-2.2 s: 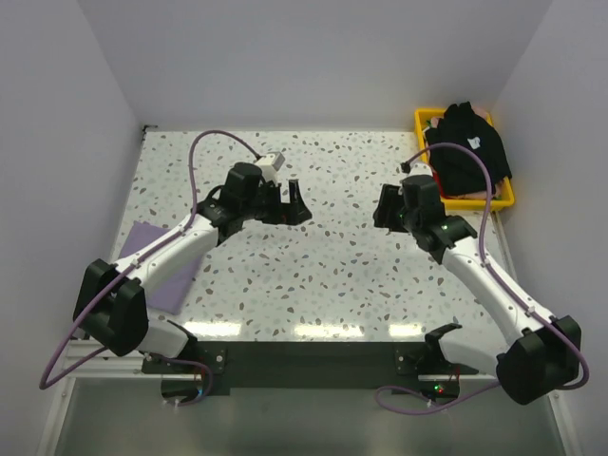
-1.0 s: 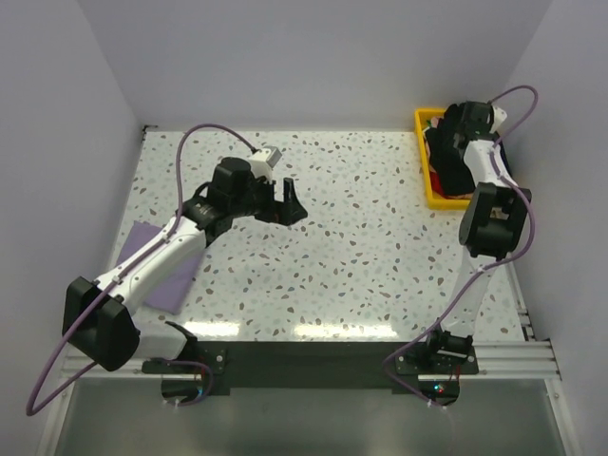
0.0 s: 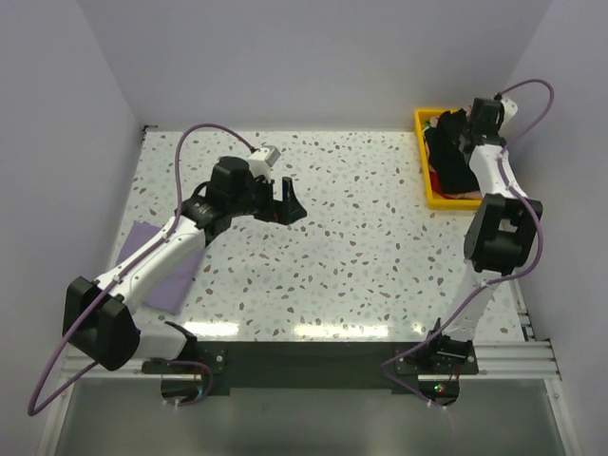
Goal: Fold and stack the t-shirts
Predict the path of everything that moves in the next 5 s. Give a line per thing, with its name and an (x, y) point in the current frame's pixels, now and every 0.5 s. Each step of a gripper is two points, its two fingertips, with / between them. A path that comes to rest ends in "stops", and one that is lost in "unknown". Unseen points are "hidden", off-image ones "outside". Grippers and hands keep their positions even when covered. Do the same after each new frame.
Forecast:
black t-shirt: (457, 152) (412, 133) (363, 139) (331, 182) (335, 207) (337, 207) (336, 205) (331, 200) (321, 196) (313, 200) (313, 202)
robot's left gripper: (280, 207)/(305, 213) (280, 205)/(305, 210) (269, 205)/(294, 203) (263, 223)/(287, 218) (280, 248)/(298, 245) (303, 235)/(323, 239) (305, 246)/(320, 251) (286, 220)/(286, 220) (252, 177)/(253, 177) (236, 195)/(252, 188) (236, 237)/(250, 230)
robot's right gripper: (465, 142)/(465, 142) (433, 103)/(433, 103) (360, 70)/(360, 70) (358, 149)/(367, 153) (350, 210)/(363, 213) (374, 198)/(389, 204) (377, 193)/(390, 199) (381, 206)/(381, 206) (355, 219)/(355, 219) (356, 219)/(366, 221) (358, 215)/(369, 218)

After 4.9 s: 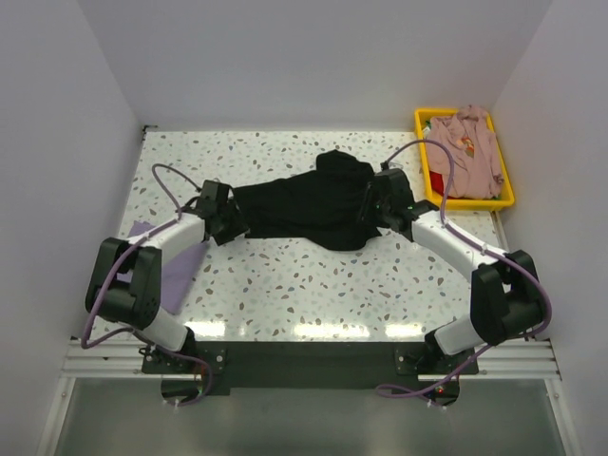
black t-shirt: (313, 202) (313, 203) (312, 203) (308, 204) (308, 204) (313, 193) (316, 188) (325, 190) (306, 142) (302, 126) (309, 160)
robot's left gripper: (234, 238)/(248, 230) (246, 233)/(251, 230) (231, 225)/(231, 225) (220, 219)/(220, 219) (221, 217)/(221, 217) (201, 167)/(201, 167) (170, 133)/(170, 133) (173, 88)/(173, 88) (204, 60)/(204, 60) (168, 41)/(168, 41) (211, 211)/(211, 211)
robot's right gripper: (358, 215)/(369, 218) (365, 213)/(375, 216) (378, 220)/(391, 225) (358, 229)/(370, 235) (360, 235)/(360, 235) (410, 154)/(410, 154) (465, 129)/(465, 129) (466, 72)/(466, 72) (395, 55)/(395, 55) (440, 52)/(440, 52) (404, 219)/(404, 219)

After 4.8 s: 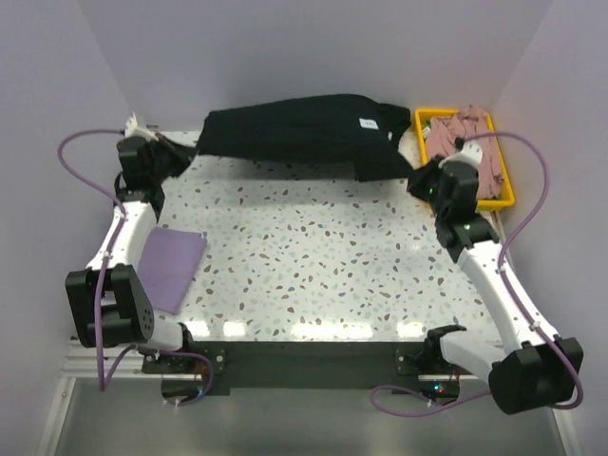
black t-shirt: (306, 133) (312, 191) (312, 192) (303, 194) (300, 195) (303, 201) (303, 194) (302, 188) (302, 186) stops
folded purple t-shirt: (156, 266) (156, 266) (154, 267) (146, 270) (137, 273) stops
robot's left gripper: (196, 149)/(196, 149) (218, 235)/(218, 235) (210, 246)/(210, 246) (189, 249)/(189, 249) (185, 254)/(185, 254) (184, 251)/(184, 251) (194, 222)/(194, 222) (197, 204)/(197, 204) (197, 197)/(197, 197) stops
robot's right gripper: (411, 171)/(411, 171) (399, 237)/(399, 237) (394, 247)/(394, 247) (389, 251)/(389, 251) (396, 253)/(397, 253) (405, 265)/(405, 265) (391, 224)/(391, 224) (383, 186)/(383, 186) (387, 178)/(387, 178) (387, 173)/(387, 173) (386, 169)/(386, 169)

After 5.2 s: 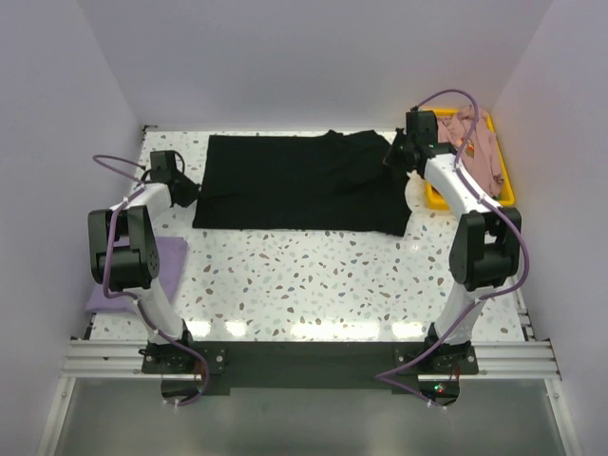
robot's left gripper: (199, 194)/(199, 194) (195, 196)/(201, 189) (195, 208)/(203, 197) (191, 219)/(200, 207) (192, 226)/(200, 216) (196, 230)/(203, 221) stops
robot's right gripper: (386, 163)/(386, 163) (386, 169)/(386, 169) (382, 168)/(385, 170) (388, 184)/(403, 190) (400, 226)/(412, 233) (401, 224)/(402, 224) (409, 213)/(409, 213) (401, 223)/(408, 228) (400, 224)/(400, 224) (413, 214)/(413, 214) (411, 218)/(419, 222)

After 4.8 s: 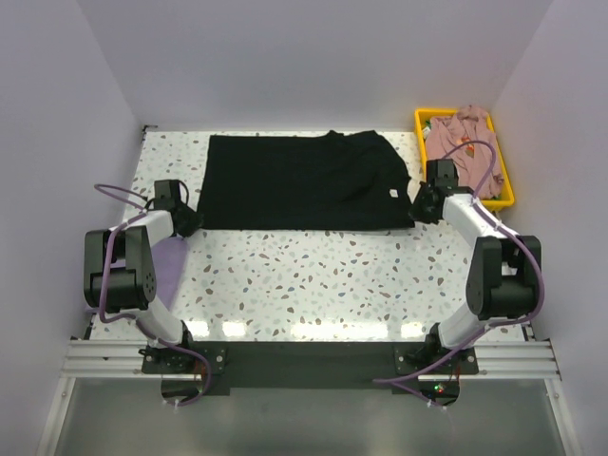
black t-shirt: (304, 182) (304, 183) (304, 183) (304, 183) (305, 186) (310, 208) (312, 221) (313, 227) stops
robot's left gripper: (199, 226)/(200, 225) (195, 227)/(202, 219) (193, 234)/(202, 224) (198, 228)/(201, 225) (199, 227)/(199, 227) (195, 247)/(195, 247) (183, 259)/(195, 241) (192, 189)/(206, 177) (201, 165)/(213, 159) (215, 167)/(225, 162) (220, 167)/(222, 166)
robot's right gripper: (415, 218)/(415, 218) (402, 225)/(414, 232) (396, 230)/(409, 239) (398, 231)/(404, 236) (410, 224)/(410, 224) (420, 250)/(421, 250) (417, 257)/(428, 266) (398, 203)/(411, 211) (385, 155)/(396, 162) (378, 150)/(390, 155) (382, 152)/(394, 157)

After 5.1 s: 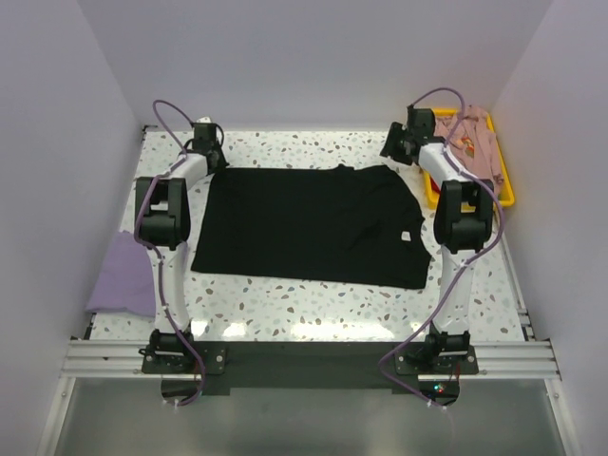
robot's left gripper: (220, 166)/(220, 166) (219, 167)/(219, 167) (219, 167)/(219, 166) (218, 162)/(219, 162) (217, 155)/(217, 155) (208, 166)/(209, 166) (206, 186)/(206, 186) (204, 200)/(204, 200) (192, 213)/(203, 202) (229, 202)/(239, 195) (246, 205)/(256, 199)
robot's right gripper: (382, 154)/(395, 158) (380, 162)/(392, 166) (382, 168)/(382, 168) (390, 152)/(390, 152) (395, 151)/(395, 151) (402, 163)/(402, 163) (405, 192)/(405, 192) (407, 207)/(407, 207) (403, 212)/(414, 218) (371, 190)/(383, 194) (343, 189)/(355, 190)

